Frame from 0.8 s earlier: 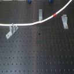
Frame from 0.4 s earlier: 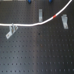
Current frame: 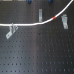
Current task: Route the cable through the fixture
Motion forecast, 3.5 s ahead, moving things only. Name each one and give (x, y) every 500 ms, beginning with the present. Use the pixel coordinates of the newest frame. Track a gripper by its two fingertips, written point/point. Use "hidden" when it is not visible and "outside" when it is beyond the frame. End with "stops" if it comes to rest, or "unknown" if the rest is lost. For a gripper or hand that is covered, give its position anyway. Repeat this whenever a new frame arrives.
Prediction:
white cable with tape marks: (40, 24) (39, 24) (39, 23) (39, 22) (39, 18) (38, 17) (37, 18) (37, 18)
robot gripper: outside outside (68, 14)/(69, 11) (62, 14)/(62, 11) (60, 14)/(60, 11) (53, 15)/(54, 13) (50, 17)/(50, 14) (51, 18)/(51, 16)

